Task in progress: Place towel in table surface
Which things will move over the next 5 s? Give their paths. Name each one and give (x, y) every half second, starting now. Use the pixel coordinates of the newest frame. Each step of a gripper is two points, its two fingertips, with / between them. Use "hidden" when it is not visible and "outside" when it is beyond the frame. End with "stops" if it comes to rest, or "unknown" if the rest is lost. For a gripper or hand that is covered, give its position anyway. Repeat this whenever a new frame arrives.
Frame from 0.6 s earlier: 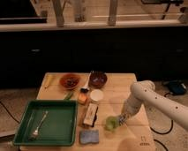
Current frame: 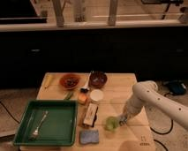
small grey-blue towel: (122, 120) (123, 119) (124, 118) (125, 117) (126, 117) stops
robot's right gripper: (129, 123)/(122, 115) (128, 118)/(127, 117) (131, 119)/(127, 115) (137, 124)/(125, 110) (139, 126)/(124, 109) stops

